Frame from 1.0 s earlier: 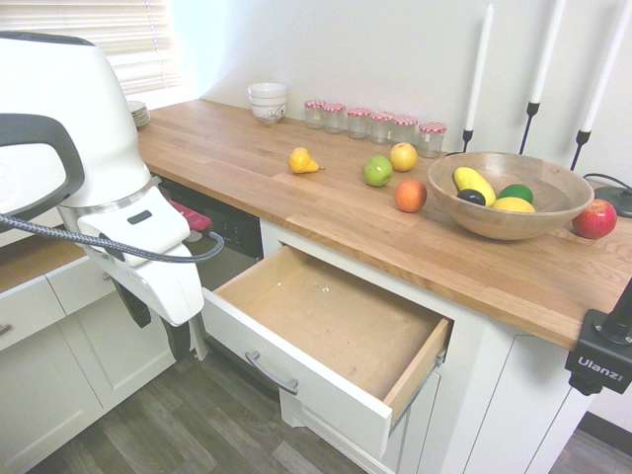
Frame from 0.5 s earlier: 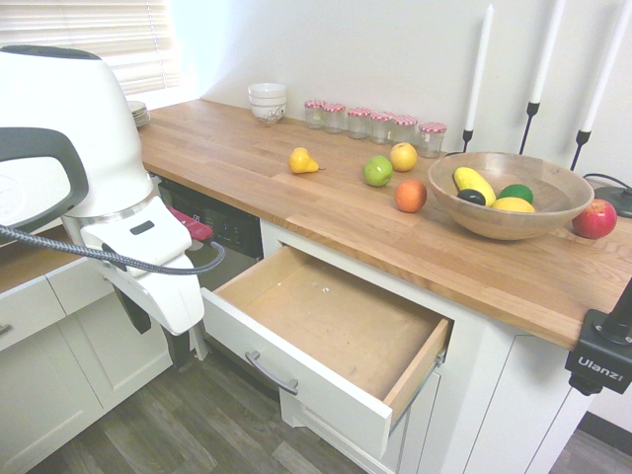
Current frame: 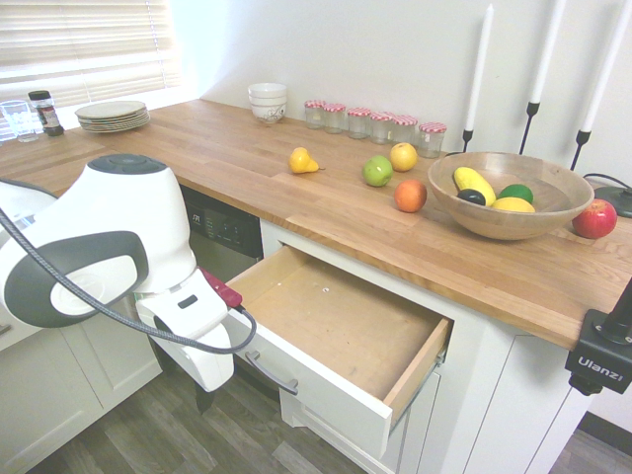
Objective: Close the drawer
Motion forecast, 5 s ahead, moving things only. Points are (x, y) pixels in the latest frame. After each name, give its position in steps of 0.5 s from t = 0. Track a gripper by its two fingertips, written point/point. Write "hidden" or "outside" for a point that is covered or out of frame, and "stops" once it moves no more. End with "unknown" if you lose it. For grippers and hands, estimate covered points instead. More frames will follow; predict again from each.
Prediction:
white wooden drawer with metal handle: (324, 338) (324, 338) (324, 338) (324, 338) (324, 338) (324, 338) (327, 334) (345, 317) (363, 298) (375, 286) (379, 282)
gripper: (207, 404)/(175, 373) (228, 436)/(198, 407) (257, 431)/(227, 405) (266, 423)/(237, 399) (260, 413)/(243, 399) (254, 408)/(249, 403) (263, 391)/(263, 391) (290, 365)/(290, 365) (310, 330)/(310, 330) (327, 313)/(327, 313) (331, 308)/(331, 308)

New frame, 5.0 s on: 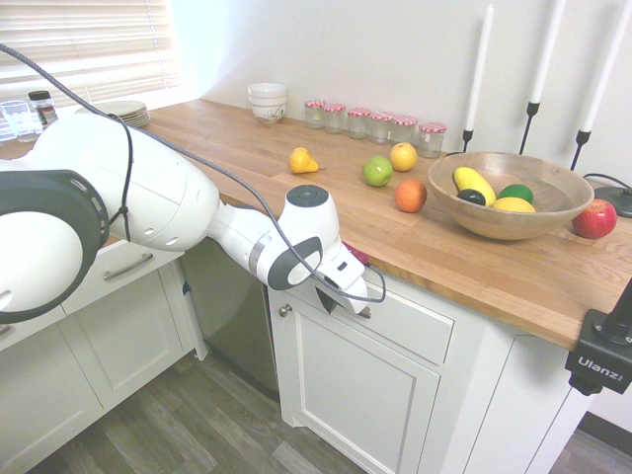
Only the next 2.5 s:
gripper: (331, 308)/(331, 308) (318, 326)/(318, 326) (307, 341)/(307, 341) (289, 340)/(289, 340) (210, 377)/(210, 377) (205, 380)/(205, 380)

